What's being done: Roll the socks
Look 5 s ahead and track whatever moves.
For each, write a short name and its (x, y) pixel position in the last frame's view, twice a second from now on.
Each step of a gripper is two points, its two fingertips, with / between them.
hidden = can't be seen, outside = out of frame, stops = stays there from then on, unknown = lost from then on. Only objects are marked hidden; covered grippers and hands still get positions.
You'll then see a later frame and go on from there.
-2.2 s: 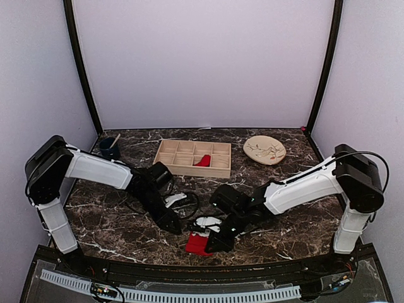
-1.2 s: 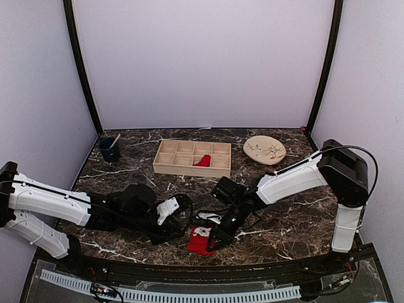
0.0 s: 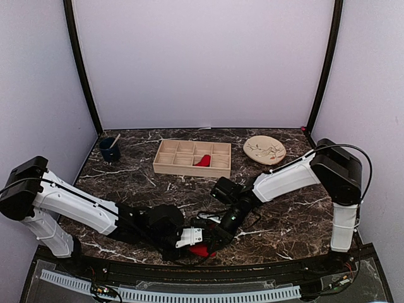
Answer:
robot's left gripper: (194, 244)/(195, 256) (197, 246)/(197, 256) (198, 250)/(198, 253) (199, 250)/(199, 252) (198, 247)/(198, 248) (199, 245)/(199, 247) (197, 244)/(198, 244) stops
robot's right gripper: (209, 251)/(209, 251) (209, 252)/(209, 251) (209, 252)/(210, 251) (211, 251)/(213, 249) (216, 242)/(218, 241) (220, 235)/(223, 233) (221, 235)/(225, 229) (215, 247)/(218, 238) (211, 249)/(213, 239) (209, 247)/(211, 240) (208, 247)/(208, 246)

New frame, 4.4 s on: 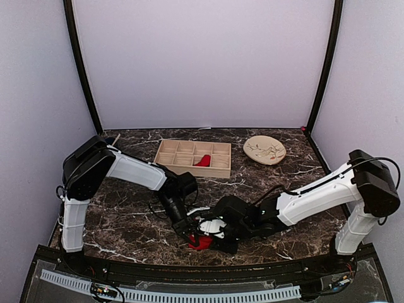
robot's left gripper: (196, 245)/(197, 246) (195, 245)/(196, 247) (191, 242)/(193, 245) (188, 239)/(190, 242) (184, 236)/(186, 238) (177, 226)/(180, 228) (170, 215)/(174, 220) (177, 223)/(181, 232) (187, 234)/(190, 246) (190, 237)/(192, 250) (191, 241)/(192, 252)
robot's right gripper: (209, 247)/(211, 239) (208, 247)/(209, 245) (206, 248)/(206, 247) (204, 246)/(204, 245) (204, 246)/(204, 245) (203, 246)/(203, 245) (203, 245)/(203, 244) (206, 245)/(206, 244) (205, 247)/(205, 246) stops

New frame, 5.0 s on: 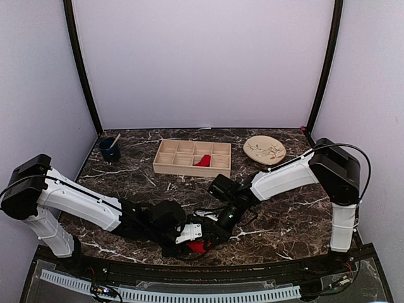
red sock with white pattern: (199, 239) (200, 239) (201, 238) (201, 237) (201, 234) (200, 234) (196, 237) (192, 240) (190, 240) stops
robot's left gripper: (191, 241)/(192, 252) (192, 246)/(193, 248) (193, 246)/(193, 248) (192, 244)/(192, 246) (195, 243)/(195, 245) (194, 244)/(194, 245) (191, 248)/(191, 249) (187, 250)/(187, 250) stops
robot's right gripper: (205, 248)/(206, 248) (205, 248)/(205, 247) (207, 244)/(209, 242) (212, 235)/(214, 233) (216, 227)/(219, 223) (215, 229)/(219, 223) (211, 237)/(213, 229) (203, 248)/(205, 238) (199, 253)/(200, 242) (199, 252)/(199, 245) (197, 251)/(197, 248)

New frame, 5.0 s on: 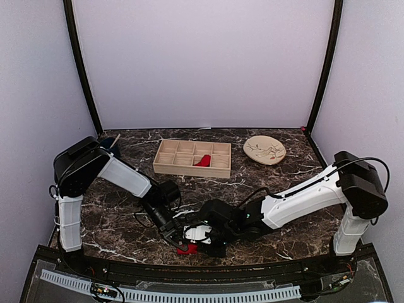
red sock with white pattern: (188, 241) (185, 240) (182, 239) (180, 238) (178, 237) (177, 237) (175, 236) (175, 235) (181, 224) (185, 220) (188, 220)
robot's left gripper: (185, 250)/(185, 250) (180, 247)/(182, 247) (177, 243)/(181, 244) (173, 240)/(177, 242) (169, 239)/(174, 241) (165, 235)/(171, 238) (161, 223)/(169, 226) (158, 225)/(166, 227) (159, 210)/(167, 213) (165, 210)/(171, 213) (175, 216)/(180, 222)
robot's right gripper: (197, 251)/(197, 248) (193, 250)/(193, 249) (191, 249)/(191, 248) (188, 246)/(188, 245) (186, 244)/(186, 244) (186, 243)/(186, 242) (184, 241)/(184, 241) (184, 241)/(184, 240) (190, 231)/(190, 231) (194, 227)/(194, 227) (196, 229)/(196, 229)

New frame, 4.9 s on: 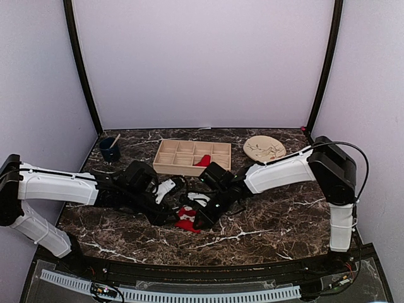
red sock with white pattern: (187, 219) (190, 223) (192, 224) (193, 224) (194, 225) (195, 225) (196, 225) (197, 225) (197, 225) (195, 226) (193, 226)
robot's left gripper: (174, 214)/(179, 220) (178, 224)/(182, 233) (181, 221)/(185, 231) (186, 224)/(188, 235) (186, 225)/(188, 234) (188, 223)/(190, 234) (191, 223)/(193, 232) (190, 225)/(192, 234) (190, 225)/(192, 234) (183, 227)/(187, 237) (177, 231)/(182, 241)

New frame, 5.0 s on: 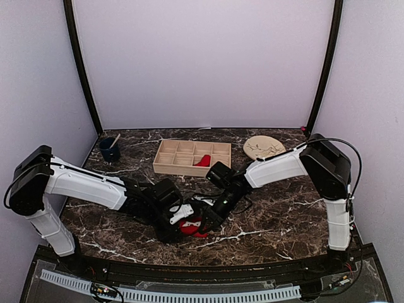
red sock with white pattern: (193, 226) (193, 225) (194, 225) (195, 225) (196, 225) (198, 225) (199, 224) (200, 226) (197, 230) (192, 236) (190, 238)
robot's left gripper: (176, 231)/(181, 240) (180, 223)/(185, 233) (185, 225)/(189, 235) (187, 227)/(190, 236) (188, 232)/(189, 234) (191, 231)/(192, 233) (192, 231)/(193, 233) (193, 233)/(194, 234) (191, 237)/(192, 238) (188, 243)/(188, 243) (186, 246)/(187, 246)
robot's right gripper: (202, 232)/(202, 232) (201, 232)/(202, 232) (201, 232)/(202, 232) (201, 232)/(202, 232) (202, 233)/(202, 232) (203, 230)/(206, 228) (210, 225)/(214, 223) (214, 218)/(218, 214) (209, 232)/(212, 224) (200, 240)/(203, 230) (198, 244)/(200, 234)

